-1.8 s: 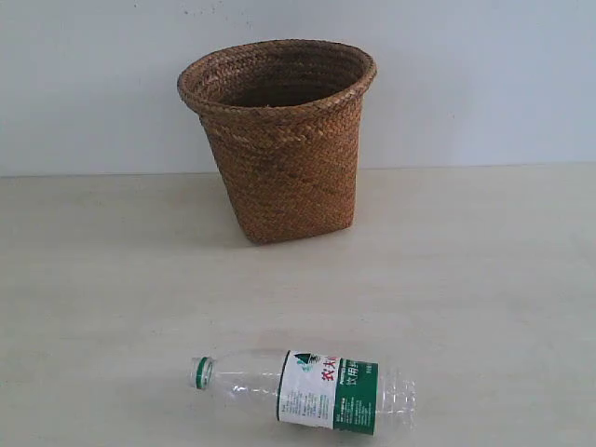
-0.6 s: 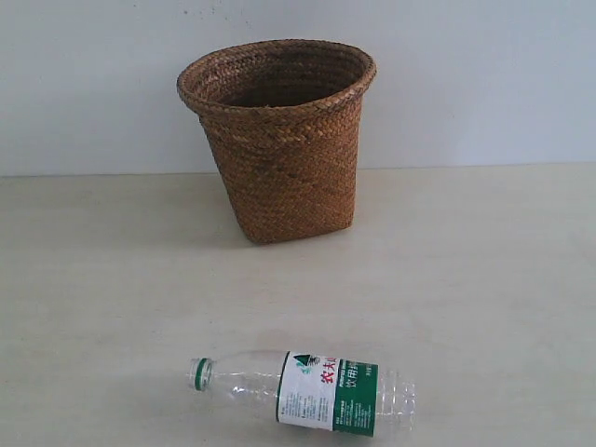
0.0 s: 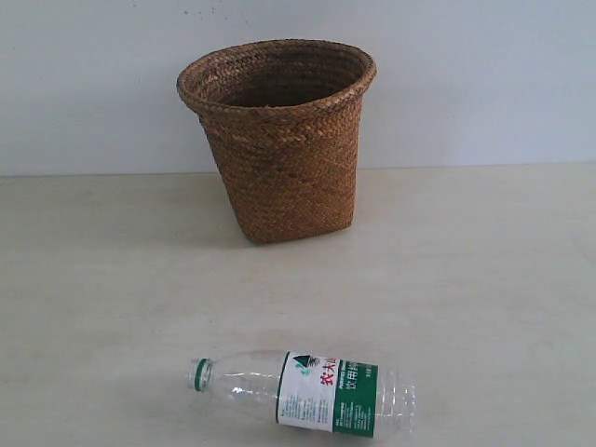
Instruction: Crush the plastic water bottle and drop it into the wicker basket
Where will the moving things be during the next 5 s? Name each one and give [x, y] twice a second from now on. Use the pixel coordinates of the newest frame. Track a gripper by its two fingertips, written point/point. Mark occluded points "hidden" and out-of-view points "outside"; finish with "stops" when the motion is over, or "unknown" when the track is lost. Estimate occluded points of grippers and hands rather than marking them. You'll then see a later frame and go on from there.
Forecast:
clear plastic water bottle: [304, 390] [304, 390] [304, 390] [304, 390] [304, 392] [305, 394] [305, 370] [303, 369] [301, 366] [302, 361] [302, 360]
robot's left gripper: outside [81, 240]/[83, 243] [162, 331]/[161, 336] [211, 357]/[185, 427] [229, 359]/[208, 426] [223, 370]/[213, 406] [219, 364]/[215, 397] [219, 362]/[215, 395] [218, 361]/[214, 394] [219, 358]/[217, 391] [216, 365]/[214, 397]
robot's right gripper: outside [486, 213]/[487, 212] [403, 296]/[403, 296] [386, 335]/[387, 334] [384, 328]/[384, 327] [366, 325]/[367, 325] [288, 347]/[289, 347] [290, 355]/[290, 355] [292, 366]/[293, 366] [301, 367]/[302, 367] [312, 369]/[313, 369]

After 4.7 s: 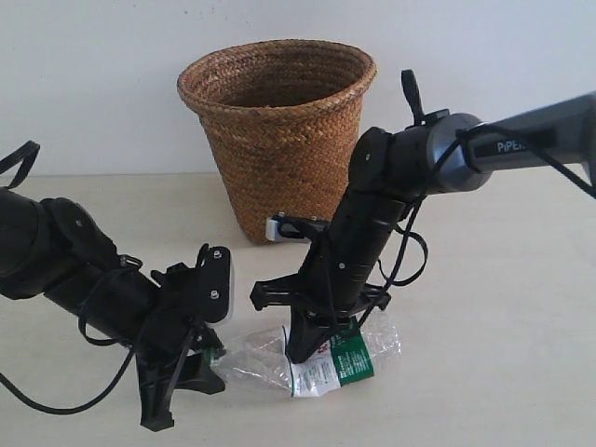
clear plastic water bottle: [303, 359] [301, 361] [299, 363] [298, 366] [297, 372] [297, 374] [298, 368] [319, 316] [298, 120] [264, 61] hidden
robot's left gripper: [219, 358]/[217, 391] [217, 364]/[215, 396] [209, 362]/[205, 395] [209, 362]/[205, 395] [209, 364]/[204, 397] [209, 364]/[205, 397] [209, 363]/[205, 396] [223, 334]/[217, 368] [214, 118]/[219, 150] [191, 5]/[237, 81] [224, 61]/[226, 66]
robot's right gripper: [309, 367]/[309, 367] [313, 365]/[313, 365] [359, 322]/[360, 321] [346, 331]/[347, 331] [345, 374]/[345, 374] [342, 379]/[342, 379] [352, 313]/[353, 312] [440, 239]/[440, 239] [541, 262]/[542, 262] [488, 254]/[489, 254] [506, 254]/[507, 254]

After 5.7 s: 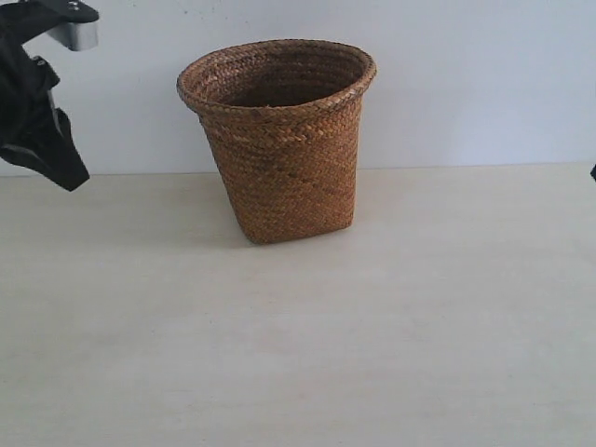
robot's left gripper: [76, 180]/[79, 182] outside outside outside outside outside outside outside outside outside outside

